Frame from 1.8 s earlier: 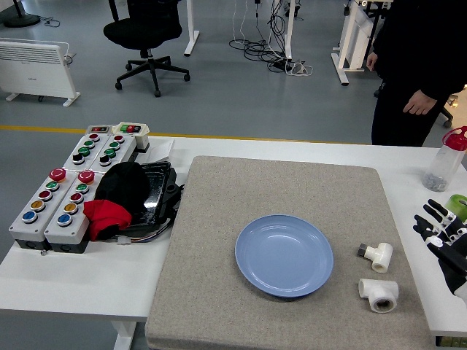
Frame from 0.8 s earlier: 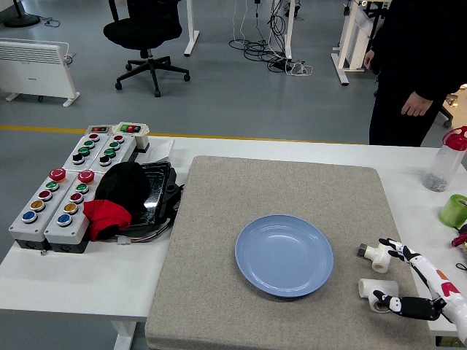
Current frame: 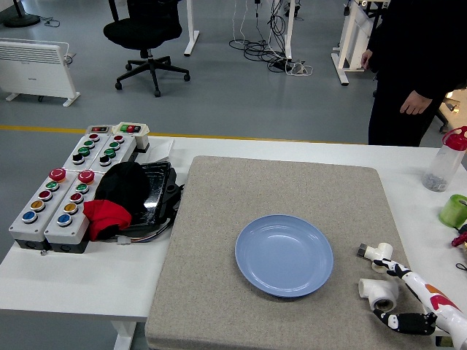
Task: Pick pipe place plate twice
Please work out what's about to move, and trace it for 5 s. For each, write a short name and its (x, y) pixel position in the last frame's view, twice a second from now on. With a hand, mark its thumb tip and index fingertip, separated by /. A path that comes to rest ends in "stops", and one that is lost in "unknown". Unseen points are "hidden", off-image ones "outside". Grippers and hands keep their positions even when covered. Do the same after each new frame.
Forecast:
large white pipe tee: (379, 295) (380, 294) (380, 294) (379, 292) (375, 290) (367, 285) (351, 262) (302, 246) (261, 241) (258, 256) (258, 260)
black and white robot hand: (374, 311)/(374, 261) (372, 311)/(371, 268) (371, 311)/(370, 272) (368, 308)/(368, 272) (365, 302)/(366, 271) (361, 295)/(360, 261) (347, 273)/(343, 240) (300, 257)/(293, 225) (261, 249)/(250, 218) (266, 244)/(253, 209) (278, 230)/(266, 188)

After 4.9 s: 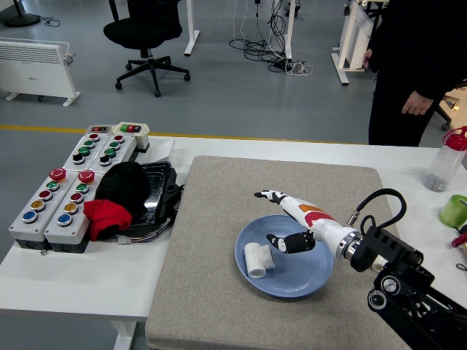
white pipe tee with metal thread: (377, 257) (377, 257) (377, 257) (377, 257) (376, 257) (374, 257) (369, 247) (345, 245) (307, 252) (302, 261) (303, 263)
black and white robot hand: (267, 236)/(255, 194) (325, 240)/(317, 200) (368, 263)/(363, 224) (377, 272)/(372, 235) (374, 271)/(369, 238) (369, 268)/(366, 239) (364, 258)/(363, 229) (341, 257)/(337, 227) (306, 265)/(299, 233) (303, 262)/(296, 218) (329, 214)/(342, 167)
human hand on the left: (366, 68)/(364, 66) (361, 73)/(358, 72) (358, 75)/(353, 73) (358, 75)/(355, 73) (359, 75)/(356, 74) (362, 76)/(358, 75) (366, 77)/(362, 76) (374, 83)/(370, 81) (385, 92)/(381, 90) (387, 92)/(383, 90) (377, 84)/(372, 81)
human hand on the right: (406, 106)/(402, 113) (422, 108)/(418, 114) (432, 110)/(428, 117) (431, 111)/(427, 117) (431, 110)/(426, 117) (428, 110)/(423, 117) (425, 111)/(420, 118) (436, 116)/(432, 123) (457, 124)/(454, 130) (456, 127)/(454, 133) (440, 122)/(435, 129)

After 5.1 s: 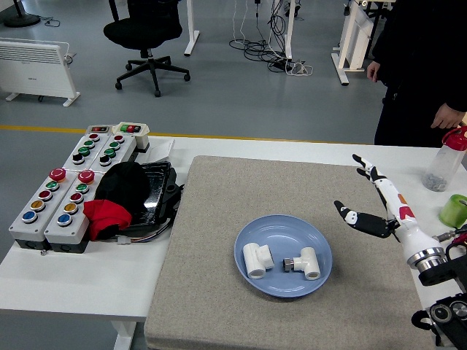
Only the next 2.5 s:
black and white robot hand: (336, 202)/(353, 155) (444, 172)/(451, 167) outside outside outside (458, 217)/(463, 206)
human hand on the left: (374, 82)/(369, 79) (368, 77)/(364, 75) (364, 89)/(360, 86) (363, 102)/(358, 101) (328, 111)/(324, 111) (284, 116)/(281, 119)
human hand on the right: (436, 120)/(431, 128) (420, 112)/(415, 119) (436, 129)/(432, 136) outside outside (435, 142)/(431, 148)

